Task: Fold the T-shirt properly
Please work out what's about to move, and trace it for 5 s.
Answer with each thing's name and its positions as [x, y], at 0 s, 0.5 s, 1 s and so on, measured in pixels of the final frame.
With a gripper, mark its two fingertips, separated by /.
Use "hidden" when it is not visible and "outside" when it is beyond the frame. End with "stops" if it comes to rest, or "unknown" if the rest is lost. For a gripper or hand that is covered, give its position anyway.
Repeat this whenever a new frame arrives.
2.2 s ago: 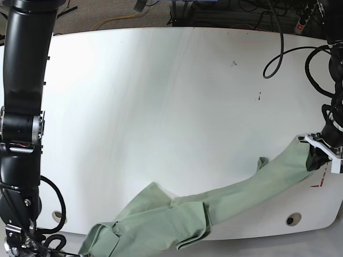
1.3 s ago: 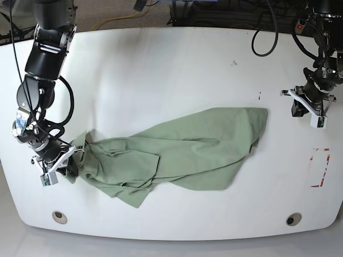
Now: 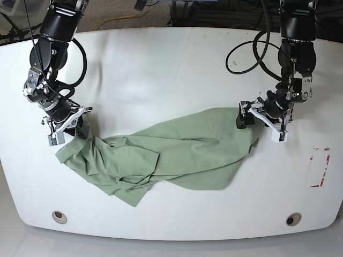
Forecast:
light green polo shirt: [170, 154] [170, 155] [174, 160] [178, 187] [183, 208] [193, 175] [206, 133] [209, 117] [209, 112] stops
robot's left gripper: [267, 130]/[243, 132] [251, 130]/[248, 130] [274, 154]/[274, 154] [300, 197]/[299, 197] [338, 214]/[337, 214] [328, 171]/[327, 171] [313, 113]/[312, 113] [310, 90]/[309, 89] [312, 87]/[307, 86] [316, 87]/[303, 86] [312, 103]/[298, 101]
robot's right gripper: [83, 139]/[82, 139] [82, 141]/[81, 141] [70, 189]/[69, 189] [68, 247]/[67, 247] outside [63, 200]/[62, 200] [73, 133]/[72, 133] [77, 105]/[77, 104] [83, 101]/[72, 100] [86, 95]/[72, 97] [83, 99]/[67, 104]

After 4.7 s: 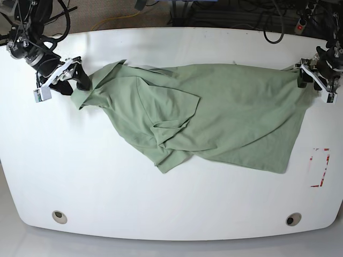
light green polo shirt: [209, 111] [209, 111] [209, 111] [209, 111] [209, 111] [209, 111] [209, 111] [209, 111] [209, 111] [201, 116] [203, 137]
robot's left gripper: [315, 94]/[301, 92] [310, 107]/[296, 105] [311, 112]/[297, 110] [311, 112]/[297, 110] [312, 112]/[297, 110] [324, 131]/[302, 134] [317, 144]/[296, 151] [295, 150]/[274, 153] [271, 150]/[264, 150] [271, 144]/[270, 144] [289, 168]/[288, 168]
robot's right gripper: [86, 92]/[71, 96] [76, 113]/[60, 116] [102, 136]/[87, 139] [125, 144]/[111, 145] [141, 145]/[128, 144] [136, 143]/[136, 143] [136, 143]/[135, 143] [135, 144]/[135, 144] [135, 144]/[135, 143] [132, 153]/[131, 153] [108, 184]/[107, 184]

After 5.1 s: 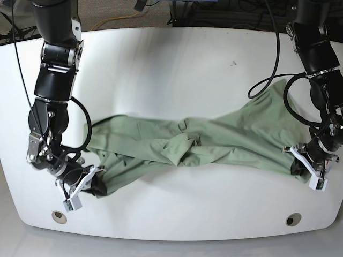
light green polo shirt: [204, 142] [194, 193] [200, 204] [206, 171] [206, 148] [206, 126] [204, 118] [201, 115] stops
robot's left gripper: [294, 176]/[294, 176] [319, 220]/[318, 219] [342, 215]/[341, 215] [339, 169]/[338, 169] [328, 126]/[327, 126] [323, 103]/[322, 103] [324, 92]/[309, 86] [328, 130]/[311, 123] [328, 134]/[312, 129] [296, 155]/[281, 151] [290, 158]/[275, 157]
robot's right gripper: [103, 194]/[102, 194] [79, 256]/[78, 256] outside [73, 195]/[72, 196] [81, 142]/[81, 142] [86, 110]/[86, 111] [92, 101]/[91, 101] [94, 102]/[94, 102] [101, 102]/[100, 102] [101, 105]/[100, 105] [100, 108]/[99, 108]

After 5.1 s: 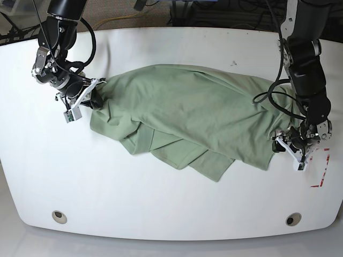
light green polo shirt: [199, 115] [199, 115] [199, 115] [203, 118] [208, 122] [206, 152] [206, 196] [197, 201] [185, 193] [189, 146] [199, 123]
robot's left gripper: [291, 156]/[276, 155] [278, 159]/[265, 159] [265, 156]/[255, 155] [267, 152]/[267, 152] [285, 161]/[285, 161] [310, 187]/[310, 187] outside outside outside [342, 127]/[341, 127] [339, 76]/[339, 75]
robot's right gripper: [100, 108]/[99, 108] [103, 108]/[102, 108] [104, 108]/[103, 108] [104, 109]/[103, 109] [93, 131]/[92, 132] [76, 186]/[75, 186] [57, 256]/[56, 256] outside [54, 208]/[53, 209] [80, 130]/[79, 130] [91, 81]/[90, 81]

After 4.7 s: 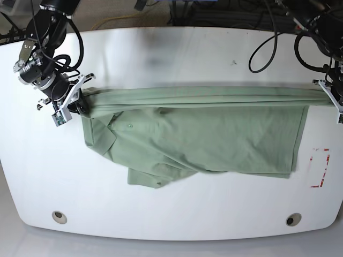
light green polo shirt: [196, 131] [201, 118] [207, 106] [212, 95] [212, 95] [212, 95] [212, 95] [212, 93] stops
robot's left gripper: [339, 102]/[339, 101] [338, 65]/[337, 65] [332, 61]/[320, 57] [333, 89]/[321, 85] [331, 114]/[319, 111] [325, 111]/[313, 108] [329, 114]/[317, 110] [323, 116]/[312, 111] [318, 133]/[302, 131] [322, 142]/[300, 146] [311, 144]/[291, 146]
robot's right gripper: [84, 109]/[83, 109] [95, 72]/[94, 72] [103, 60]/[82, 63] [97, 91]/[78, 94] [93, 140]/[78, 138] [115, 148]/[100, 148] [135, 131]/[121, 133] [141, 117]/[126, 121] [123, 129]/[117, 129] [124, 126]/[123, 126] [123, 126]/[123, 126]

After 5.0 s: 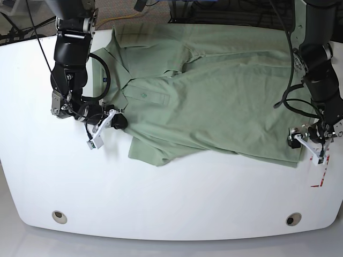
light green polo shirt: [212, 92] [212, 92] [210, 95] [200, 114] [211, 179] [266, 188] [286, 182] [286, 178] [285, 175] [287, 170] [287, 170]
robot's left gripper: [311, 144]/[291, 146] [298, 144]/[288, 145] [293, 143]/[293, 143] [302, 167]/[301, 167] [328, 215]/[328, 215] outside [342, 202]/[341, 202] outside outside/[338, 103] [333, 152]/[311, 148] [309, 166]/[290, 170]
robot's right gripper: [123, 126]/[123, 126] [126, 126]/[126, 126] [124, 133]/[123, 133] [101, 159]/[100, 159] [71, 225]/[70, 225] outside [85, 196]/[85, 197] [116, 174]/[104, 178] [127, 166]/[111, 171] stops

